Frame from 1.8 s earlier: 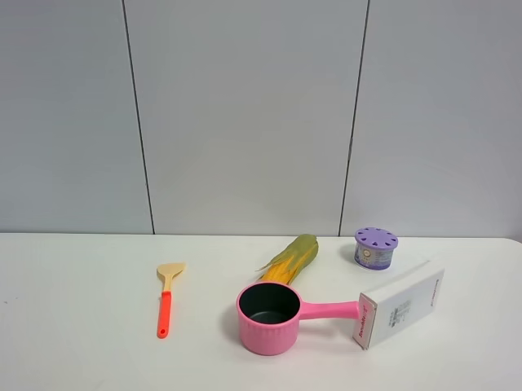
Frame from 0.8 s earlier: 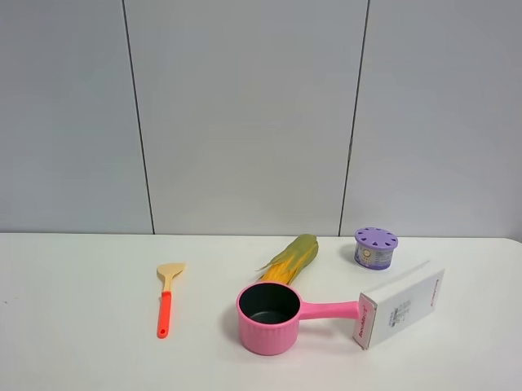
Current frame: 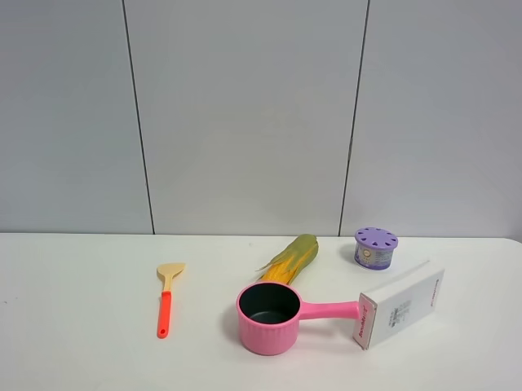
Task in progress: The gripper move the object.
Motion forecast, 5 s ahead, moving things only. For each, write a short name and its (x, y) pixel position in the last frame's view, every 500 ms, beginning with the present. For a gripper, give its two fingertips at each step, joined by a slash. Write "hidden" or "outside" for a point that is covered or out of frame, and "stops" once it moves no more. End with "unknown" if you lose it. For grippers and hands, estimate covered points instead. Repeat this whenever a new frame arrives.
corn cob with green husk: (289, 261) (289, 261) (289, 261) (289, 261) (289, 261) (289, 261) (289, 261) (289, 261) (289, 261) (290, 262) (288, 249)
black robot gripper: outside outside outside (350, 79)/(405, 105) (265, 157)/(333, 180) (276, 221)/(336, 244) (271, 242)/(325, 268) (267, 254)/(317, 281) (270, 250)/(317, 273) (275, 256)/(311, 273) (277, 241)/(303, 251)

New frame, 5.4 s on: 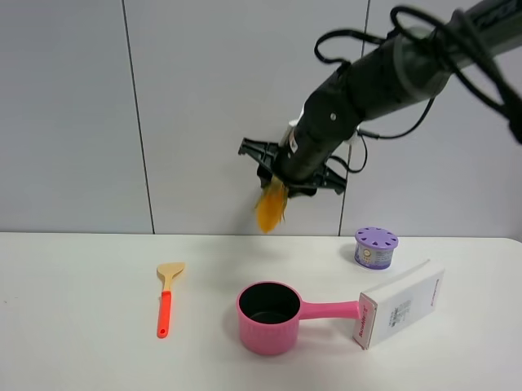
corn cob with green husk: (274, 197) (214, 109) (157, 159) (171, 227) (197, 299) (211, 336) (218, 344) (224, 351) (223, 358) (219, 363) (221, 364)
black robot gripper: (263, 187)/(289, 197) (196, 99)/(232, 106) (132, 158)/(168, 147) (146, 236)/(173, 213) (172, 315)/(194, 288) (186, 356)/(207, 328) (189, 368)/(209, 344) (192, 379)/(211, 361) (192, 386)/(211, 370) (189, 389)/(209, 374) (190, 389)/(210, 375)

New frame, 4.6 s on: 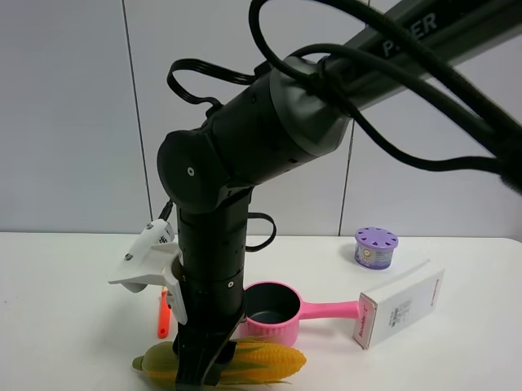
black robot gripper: (188, 389)/(209, 375) (190, 389)/(210, 375) (192, 389)/(211, 376) (192, 389)/(212, 375) (191, 389)/(211, 374) (189, 389)/(215, 369) (230, 304)/(267, 280) (296, 169)/(346, 144) (386, 91)/(433, 70) (516, 171)/(520, 167) outside

